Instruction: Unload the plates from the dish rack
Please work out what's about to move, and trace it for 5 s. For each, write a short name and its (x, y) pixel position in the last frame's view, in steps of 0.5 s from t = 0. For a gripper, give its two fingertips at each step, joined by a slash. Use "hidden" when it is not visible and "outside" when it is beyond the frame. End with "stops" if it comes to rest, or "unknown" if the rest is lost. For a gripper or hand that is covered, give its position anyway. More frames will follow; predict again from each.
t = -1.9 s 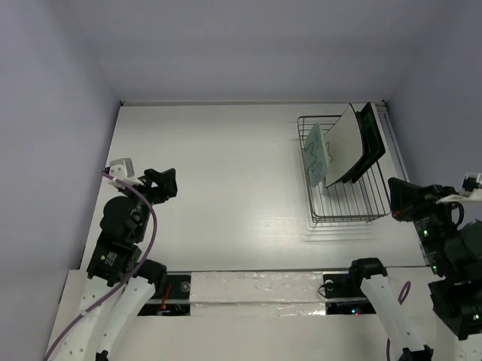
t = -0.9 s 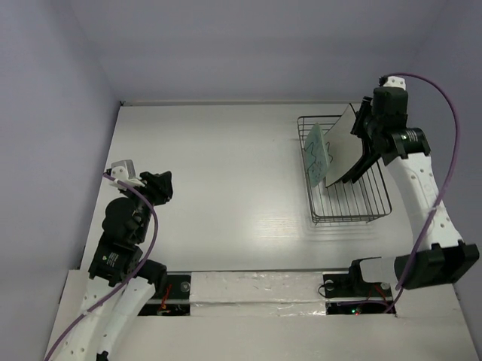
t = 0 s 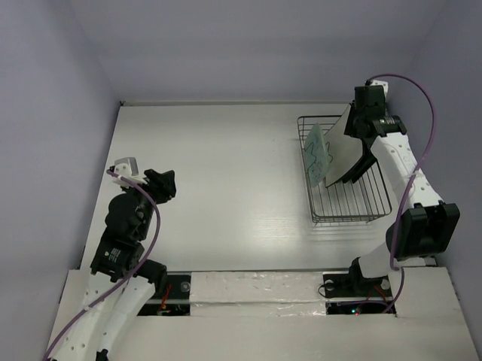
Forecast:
white square plate: (343, 146) (341, 145) (339, 145) (337, 145) (347, 138) (334, 104) (251, 128) (201, 146) (201, 154) (202, 159) (204, 161)
right gripper: (345, 134)/(355, 136) (344, 134)/(354, 137) (339, 134)/(349, 137) (341, 131)/(348, 134) (355, 125)/(360, 127) (351, 99)/(355, 115) (266, 120)/(271, 130) (213, 137)/(220, 141) (208, 144)/(221, 149) (207, 155)/(228, 161) (214, 164)/(236, 167)

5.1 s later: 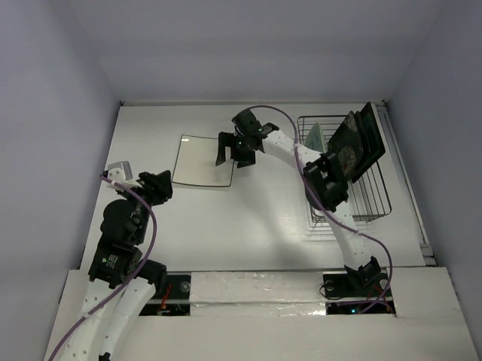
teal square plate with dark rim: (367, 142) (367, 142) (367, 142) (367, 142) (367, 142) (366, 142) (365, 142) (376, 141) (380, 113) (372, 86) (249, 127)
left gripper: (143, 172)/(169, 171) (142, 173)/(169, 171) (142, 173)/(169, 171) (135, 180)/(163, 173) (149, 176)/(166, 173) stops
right gripper: (216, 165)/(237, 167) (226, 166)/(233, 167) (225, 147)/(231, 147) (365, 113)/(371, 119) (374, 125)/(385, 132) (372, 132)/(382, 138) (375, 134)/(382, 138) (385, 130)/(391, 135) (386, 112)/(392, 117) (384, 105)/(391, 111) (265, 132)/(271, 138)

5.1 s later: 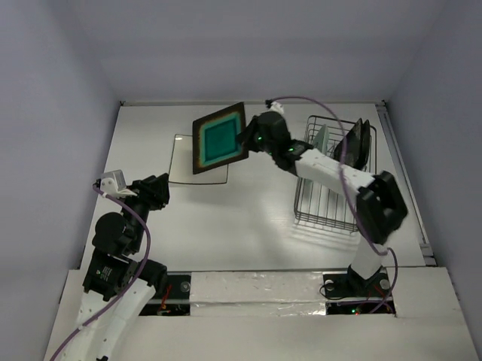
teal square plate with dark rim: (220, 138) (206, 146) (197, 152) (197, 155) (199, 156) stops
right gripper: (236, 138)/(242, 145) (223, 148)/(230, 154) (213, 154)/(221, 160) (208, 154)/(220, 161) (213, 150)/(228, 155) (256, 143)/(269, 148) (344, 143)/(351, 150) (360, 144)/(368, 150) stops

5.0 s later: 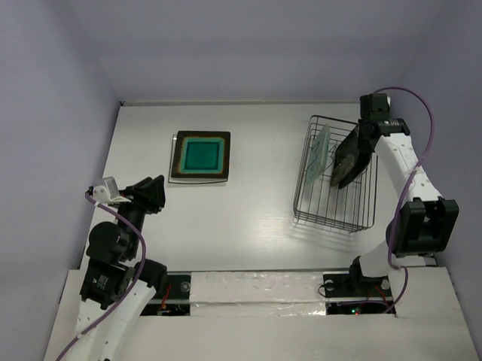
black floral square plate: (356, 155) (361, 157) (372, 138) (390, 111) (361, 99) (247, 120) (206, 143) (201, 153) stops
right gripper: (359, 147)/(366, 150) (364, 147)/(371, 150) (369, 133)/(376, 137) (393, 113)/(400, 118) (379, 115)/(385, 122) (267, 123)/(274, 129) (227, 144)/(233, 150) (218, 149)/(229, 156) (214, 145)/(229, 152) (255, 145)/(270, 152) (328, 145)/(343, 153)

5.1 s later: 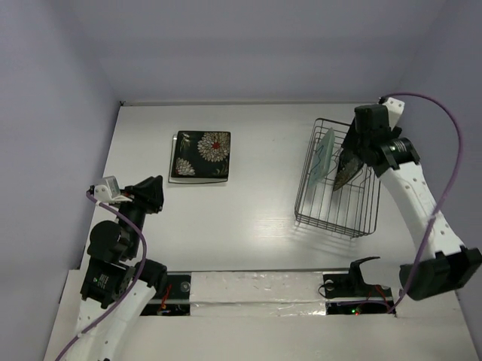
black floral square plate: (352, 157) (351, 157) (352, 155) (356, 143) (344, 110) (244, 114) (197, 142) (195, 143) (197, 147) (201, 152) (203, 153)
right gripper: (343, 145)/(358, 153) (349, 148)/(360, 153) (354, 144)/(361, 148) (349, 136)/(356, 140) (345, 114)/(352, 119) (269, 117)/(275, 124) (221, 141)/(227, 147) (219, 147)/(226, 152) (218, 149)/(226, 155) (215, 147)/(226, 154) (227, 144)/(242, 150)

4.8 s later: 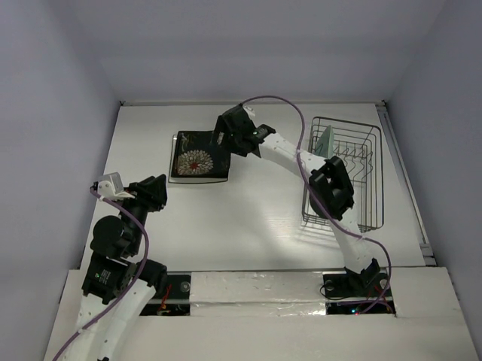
pale green oblong plate: (322, 156) (322, 156) (322, 156) (322, 156) (325, 154) (331, 148) (328, 148) (282, 168) (255, 196) (251, 205) (247, 208)
right gripper: (212, 143)/(227, 150) (251, 146)/(263, 150) (318, 140)/(333, 146) (313, 155)/(328, 157) (318, 155)/(328, 156) (321, 147)/(330, 150) (318, 146)/(325, 150) (287, 170)/(292, 176) (267, 200)/(270, 208) (263, 212)/(267, 219) (252, 217)/(258, 223)

